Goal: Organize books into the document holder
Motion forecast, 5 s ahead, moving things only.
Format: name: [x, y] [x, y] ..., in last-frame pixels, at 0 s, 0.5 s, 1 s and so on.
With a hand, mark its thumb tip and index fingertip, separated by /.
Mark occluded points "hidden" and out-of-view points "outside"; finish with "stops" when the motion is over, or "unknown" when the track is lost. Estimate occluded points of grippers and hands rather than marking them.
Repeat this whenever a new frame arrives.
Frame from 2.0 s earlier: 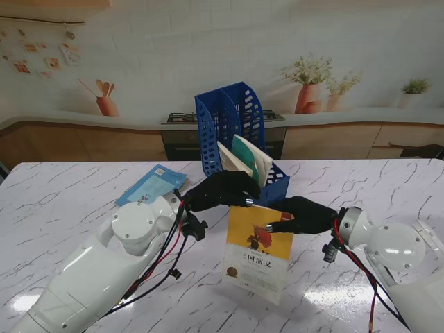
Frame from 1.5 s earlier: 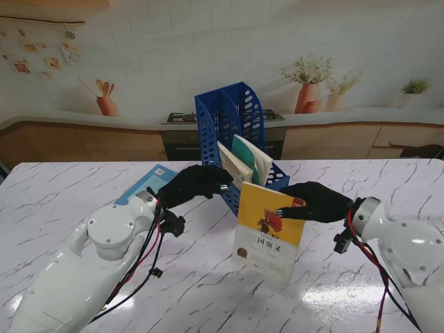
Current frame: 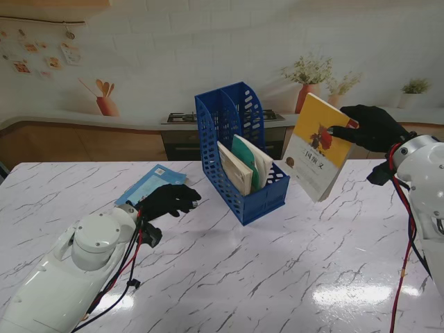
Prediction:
yellow and white book: [319, 148] [310, 145] [289, 135] [274, 135] [268, 142] [262, 148] [263, 154] [264, 160] [264, 162] [266, 162] [269, 160]
left hand: [196, 204]/[201, 198] [196, 207]/[201, 200] [196, 207]/[200, 202] [194, 208]/[199, 203] [193, 208]/[198, 203] [192, 208]/[196, 203] [192, 209]/[196, 204] [192, 210]/[196, 205] stops
right hand: [328, 130]/[338, 111] [318, 128]/[328, 111] [295, 119]/[304, 102] [278, 118]/[286, 102] [271, 126]/[276, 109] [264, 133]/[268, 117] [265, 142]/[269, 127] [266, 152]/[271, 136] [265, 151]/[271, 137] [268, 141]/[274, 132] [277, 151]/[282, 140]

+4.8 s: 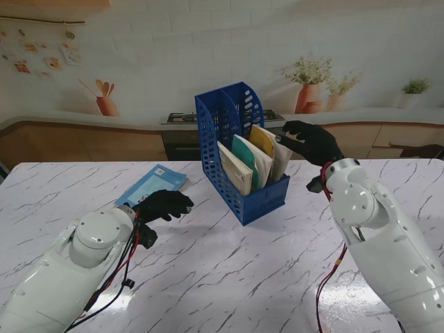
light blue book: [152, 193] [152, 193] [152, 193] [152, 193] [152, 193] [158, 205] [159, 209] [158, 211] [158, 211] [164, 214] [184, 227]
left hand: [190, 210]/[194, 205] [187, 206]/[190, 202] [179, 201]/[182, 196] [164, 194]/[163, 188] [160, 199]/[160, 194] [165, 215]/[165, 211] [162, 221]/[160, 216] [156, 210]/[153, 206] [154, 197]/[151, 194] [159, 208]/[157, 210] [170, 230]/[168, 236]
right hand: [276, 138]/[283, 128] [277, 175]/[281, 163] [276, 202]/[277, 190] [273, 211]/[274, 198] [269, 214]/[270, 202] [268, 217]/[268, 205] stops

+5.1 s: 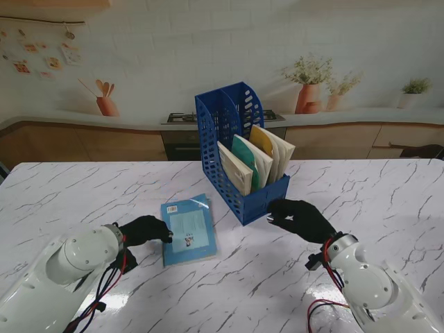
light blue book: [188, 230] [189, 234] [189, 234] [200, 245] [216, 261] [226, 274] [239, 285] [239, 285] [239, 285] [241, 285] [248, 284]
left hand: [172, 234]/[170, 241] [169, 212]/[165, 214] [180, 201]/[177, 204] [192, 213]/[189, 217] [205, 227]/[203, 231] [214, 236]/[214, 241] [233, 240]/[234, 246] [232, 225]/[230, 222] [207, 246]/[204, 252] [217, 256]/[211, 268] [229, 252]/[224, 264]
right hand: [268, 219]/[268, 207] [268, 219]/[268, 207] [270, 217]/[270, 207] [270, 218]/[270, 207] [271, 220]/[270, 211] [267, 228]/[267, 220] [265, 237]/[266, 230] [264, 243]/[264, 236] [260, 252]/[260, 246] [258, 256]/[260, 251] [259, 253]/[264, 253]

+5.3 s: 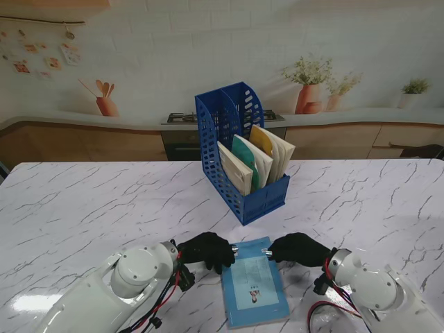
light blue book: [254, 282] [258, 277] [258, 277] [258, 277] [258, 278] [259, 278] [262, 277] [264, 279] [266, 284] [263, 273] [258, 256]
left hand: [237, 248]/[233, 261] [240, 242]/[237, 254] [233, 237]/[227, 249] [225, 232]/[218, 244] [228, 231]/[223, 247] [230, 230]/[227, 250] [234, 231]/[232, 251] [238, 241]/[236, 242] [239, 252]/[239, 239] [238, 243]/[239, 227] [238, 227]/[241, 209]
right hand: [264, 252]/[269, 251] [271, 250]/[275, 250] [272, 246]/[280, 249] [272, 242]/[284, 249] [268, 242]/[281, 249] [265, 242]/[279, 250] [264, 241]/[278, 250] [262, 242]/[277, 250] [262, 243]/[276, 250] [275, 225]/[284, 223] [276, 206]/[282, 194]

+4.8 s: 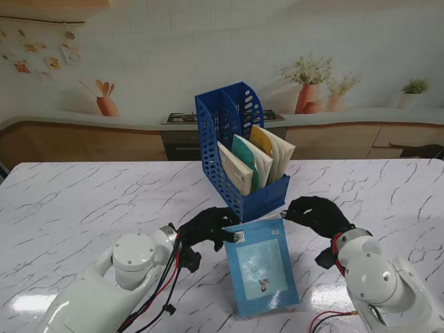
light blue book: [261, 266] [255, 242] [255, 235] [240, 242] [236, 245] [241, 240] [249, 232] [277, 205] [299, 153] [304, 108] [293, 120]
left hand: [238, 238]/[239, 221] [239, 213]/[243, 194] [244, 204]/[248, 183] [245, 205]/[252, 184] [248, 206]/[255, 185] [250, 202]/[257, 183] [251, 194]/[259, 180] [236, 191]/[243, 180] [220, 201]/[228, 190] [217, 206]/[223, 196] [214, 211]/[222, 202]
right hand: [282, 214]/[289, 207] [269, 195]/[274, 178] [253, 204]/[254, 182] [253, 224]/[253, 199] [259, 233]/[255, 205] [262, 228]/[258, 203] [262, 219]/[262, 196] [287, 192]/[291, 169] [309, 140]/[318, 117] [314, 97]/[326, 72] [299, 103]/[306, 80]

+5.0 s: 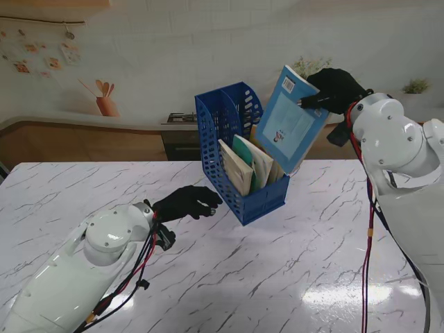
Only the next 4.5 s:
light blue book: [293, 120] [295, 124] [298, 129] [298, 130] [277, 128] [270, 136] [266, 149] [265, 154] [265, 157] [264, 160]
left hand: [214, 211]/[222, 202] [213, 213]/[221, 204] [212, 215]/[221, 207] [212, 216]/[221, 207] [211, 216]/[219, 208] stops
right hand: [298, 103]/[306, 80] [300, 107]/[307, 85] [301, 112]/[307, 90] [300, 112]/[305, 92] [281, 112]/[288, 92] [272, 121]/[279, 103] [267, 135]/[272, 117] [264, 138]/[268, 122] [261, 138]/[266, 124] [258, 137]/[263, 127]

